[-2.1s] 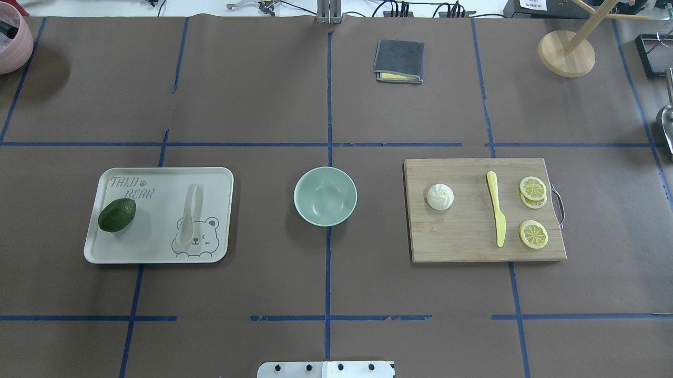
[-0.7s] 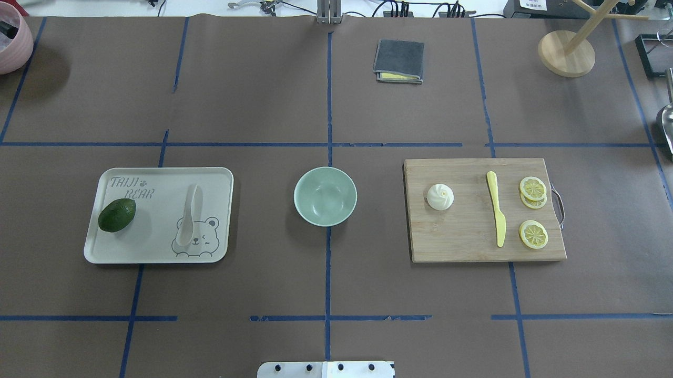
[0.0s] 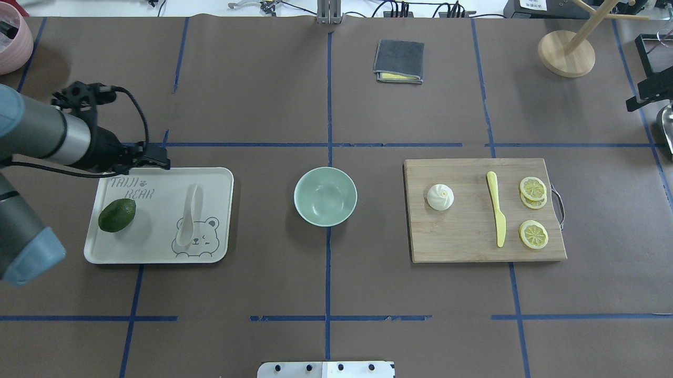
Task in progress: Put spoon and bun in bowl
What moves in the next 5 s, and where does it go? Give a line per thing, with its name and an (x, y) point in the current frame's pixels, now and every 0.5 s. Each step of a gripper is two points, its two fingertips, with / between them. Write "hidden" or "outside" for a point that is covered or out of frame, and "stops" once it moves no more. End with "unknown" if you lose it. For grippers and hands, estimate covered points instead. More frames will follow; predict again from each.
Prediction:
white soup spoon: (189, 216) (189, 216) (189, 216) (189, 216) (190, 216) (194, 216) (221, 201) (264, 174) (282, 167) (295, 162) (301, 162)
robot's left gripper: (129, 169)/(167, 165) (175, 189)/(210, 185) (181, 203)/(214, 200) (181, 207)/(210, 205) (188, 208)/(203, 207) (195, 207)/(198, 207) (212, 178)/(215, 177) (259, 155)/(262, 153) (278, 146)/(280, 145) (289, 145)/(291, 144) (291, 145)/(294, 143)
robot's right gripper: (630, 107)/(672, 111) (587, 103)/(629, 108) (574, 100)/(616, 106) (564, 104)/(607, 111) (561, 105)/(604, 113) (552, 113)/(595, 119) (504, 140)/(547, 143) (454, 167)/(494, 170) (431, 184)/(469, 184) (427, 194)/(465, 194) (422, 195)/(458, 194)

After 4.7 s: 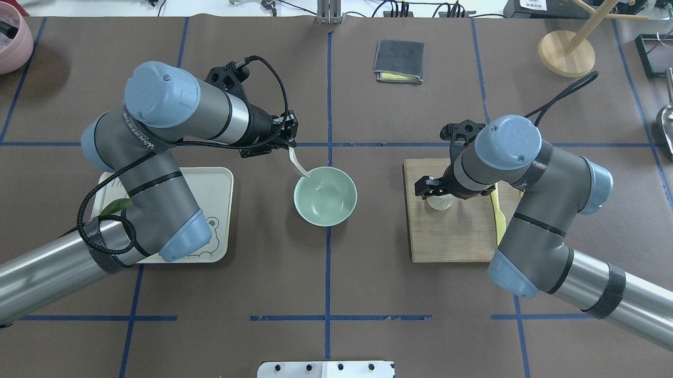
white soup spoon: (298, 162) (304, 162) (312, 165) (321, 171) (327, 185) stops
white steamed bun: (440, 196) (438, 198) (437, 196) (438, 189) (435, 182) (429, 177) (377, 171) (345, 177) (325, 188) (321, 199) (322, 210)
robot's left gripper: (291, 144)/(293, 143) (292, 145)/(295, 144) (306, 150)/(308, 148) (314, 156)/(316, 155) (315, 166)/(322, 161) (296, 177)/(328, 156) (252, 153)/(291, 141) (186, 117)/(230, 112) (112, 75)/(161, 79) (38, 46)/(91, 60) outside/(5, 56)
robot's right gripper: (425, 195)/(463, 195) (425, 195)/(452, 195) (431, 192)/(441, 192) (434, 181)/(441, 181) (432, 175)/(437, 175) (421, 169)/(426, 169) (375, 161)/(380, 161) (332, 169)/(337, 169) (316, 184)/(325, 184) (297, 182)/(333, 184) (293, 181)/(335, 183)

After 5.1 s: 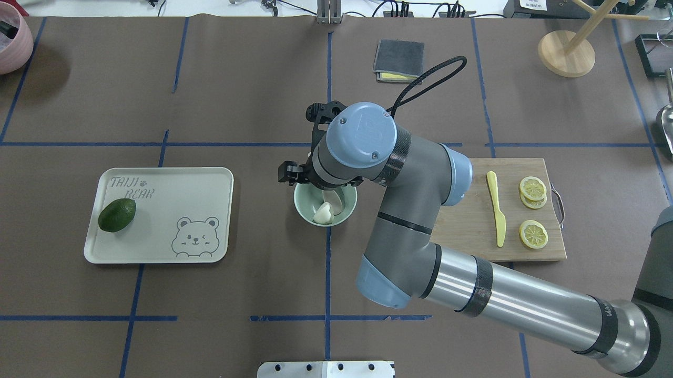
robot's right gripper: (294, 181)/(335, 183) (297, 179)/(339, 181) (359, 163)/(401, 164) (449, 129)/(490, 130) (568, 116)/(607, 109) outside outside outside outside stops

